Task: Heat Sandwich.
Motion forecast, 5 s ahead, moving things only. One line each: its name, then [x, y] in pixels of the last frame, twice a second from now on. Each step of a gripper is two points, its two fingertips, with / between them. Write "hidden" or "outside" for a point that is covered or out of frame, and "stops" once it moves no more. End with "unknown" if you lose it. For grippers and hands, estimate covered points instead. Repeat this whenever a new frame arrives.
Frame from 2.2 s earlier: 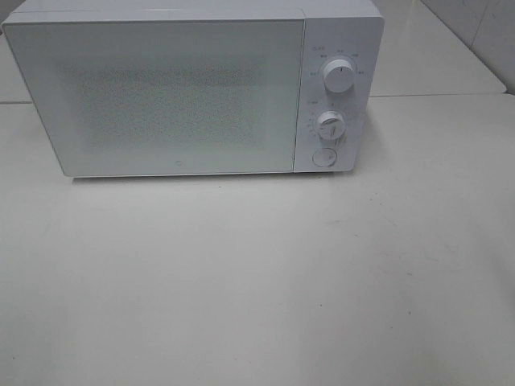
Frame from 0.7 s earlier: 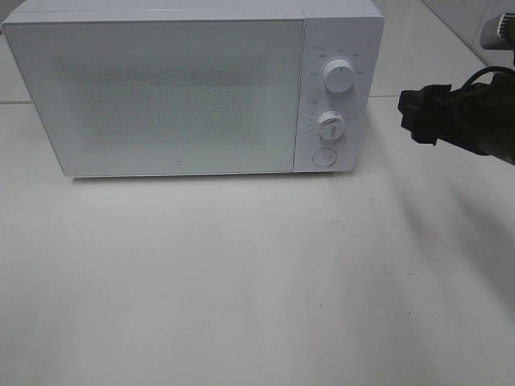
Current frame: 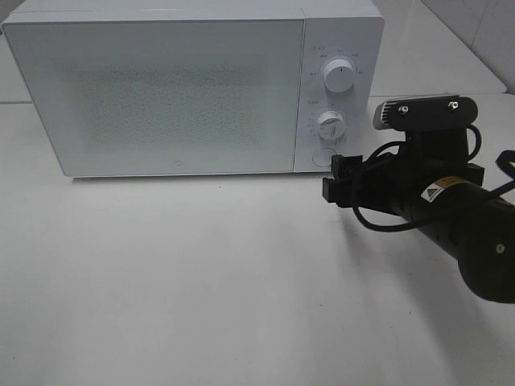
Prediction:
white microwave door: [164, 98] [164, 98] [164, 98] [164, 98] [164, 98] [164, 98] [164, 98] [164, 98] [162, 105] [152, 122] [114, 160]
black robot gripper: [346, 172]/[354, 170] [343, 174]/[350, 174] [347, 174]/[350, 179] [350, 176]/[350, 184] [348, 176]/[348, 184] [331, 172]/[332, 180] [327, 166]/[328, 172] [324, 159]/[325, 165] [322, 155]/[323, 160] stops

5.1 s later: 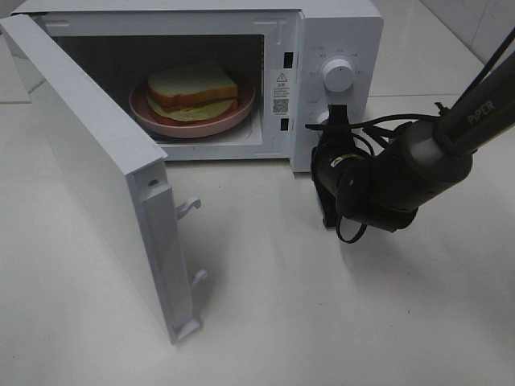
white microwave door: [106, 167] [97, 172] stops
black robot gripper: [321, 153]/[322, 158] [322, 149]/[323, 155] [320, 153]/[321, 159] [314, 160]/[317, 166] [304, 190]/[311, 191] [330, 217]/[343, 217] [361, 226]/[377, 225] [374, 227]/[392, 223] [370, 216]/[394, 208] [349, 209]/[377, 202] [304, 192]/[329, 185]

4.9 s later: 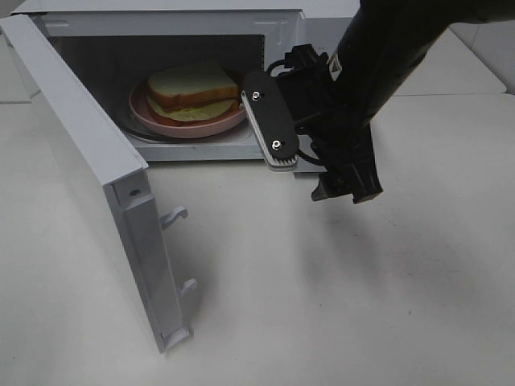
pink plate: [192, 105] [192, 105] [192, 105] [192, 105] [192, 105] [192, 105] [192, 105] [191, 106] [190, 109] [196, 116] [192, 127]
sandwich: [192, 92] [192, 92] [192, 92] [192, 92] [192, 92] [192, 92] [192, 94] [191, 97] [188, 100] [192, 107] [188, 117]
black robot gripper: [313, 198]/[338, 191] [270, 168]/[292, 163] [238, 161]/[258, 157] [211, 158]/[229, 154] [196, 155]/[211, 150] [187, 145]/[196, 154] [189, 134]/[193, 151] [195, 131]/[197, 146] [200, 133]/[201, 143] [211, 144]/[212, 151] [219, 155]/[219, 162]

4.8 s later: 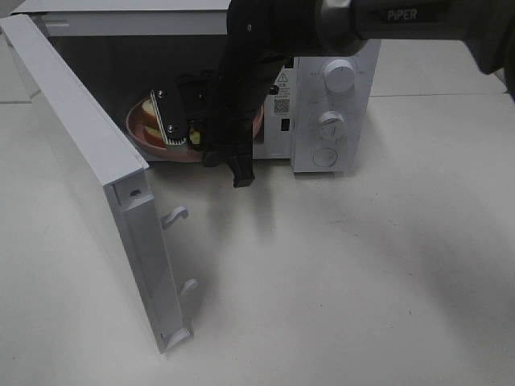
pink plate: [195, 123] [189, 132] [195, 129] [223, 134] [259, 164] [307, 181] [358, 196] [415, 189] [464, 190] [498, 193] [513, 202]
sandwich: [191, 114] [184, 122] [190, 118] [217, 122] [252, 153] [302, 166] [354, 179] [410, 171] [463, 175] [498, 181] [513, 184]
black robot gripper: [214, 152]/[215, 158] [225, 160]/[224, 167] [245, 157]/[245, 165] [277, 162]/[276, 171] [319, 197]/[316, 207] [371, 219]/[367, 229] [424, 238]/[420, 248] [475, 234]/[471, 245] [508, 237]/[506, 247] [513, 239]/[513, 249] [513, 244]/[513, 254]

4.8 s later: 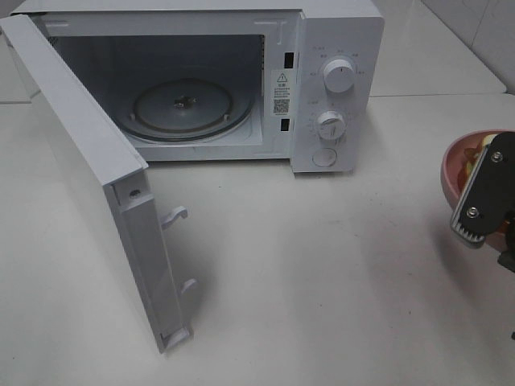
pink plate: [513, 195] [513, 211] [513, 221] [513, 233] [513, 245] [513, 250] stops
sandwich: [513, 184] hidden hidden hidden [513, 231] [513, 236] stops
black robot gripper: [513, 243]/[513, 253] [513, 247]/[513, 257] [508, 252]/[508, 261] [497, 255]/[496, 264] [488, 258]/[484, 267] [488, 262]/[480, 270] [486, 256]/[467, 270] [482, 243]/[457, 262] [476, 234]/[455, 246] [485, 236]/[457, 244] outside

